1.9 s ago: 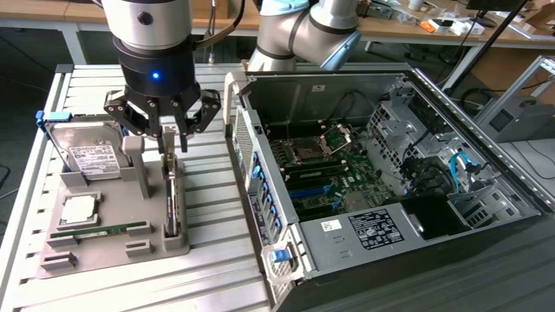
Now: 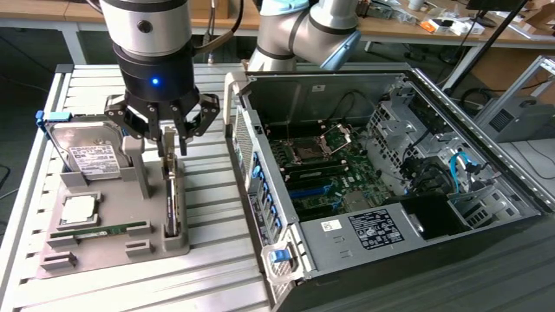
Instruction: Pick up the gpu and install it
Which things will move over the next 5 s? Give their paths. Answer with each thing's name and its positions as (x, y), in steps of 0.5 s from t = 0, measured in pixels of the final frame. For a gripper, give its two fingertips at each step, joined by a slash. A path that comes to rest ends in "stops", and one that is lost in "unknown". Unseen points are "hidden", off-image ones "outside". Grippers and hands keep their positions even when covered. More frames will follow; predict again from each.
gripper: (182, 150)/(163, 151) (181, 151)/(163, 152) (181, 151)/(162, 152) (181, 152)/(162, 153) (180, 154)/(162, 155) (181, 156)/(162, 157) (181, 158)/(162, 159) (181, 159)/(162, 160) stops

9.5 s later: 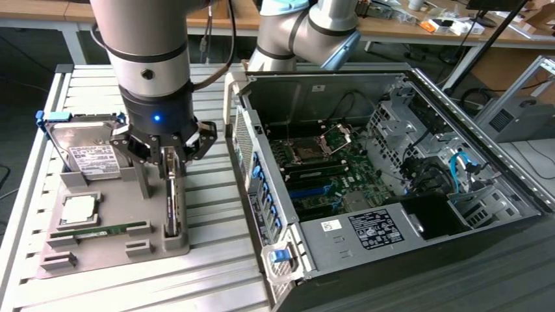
gripper: (181, 171)/(164, 172) (181, 172)/(164, 173) (182, 173)/(164, 175) (182, 175)/(164, 176) (182, 177)/(165, 178) (182, 179)/(165, 180) (182, 180)/(164, 182) (181, 182)/(164, 183) stops

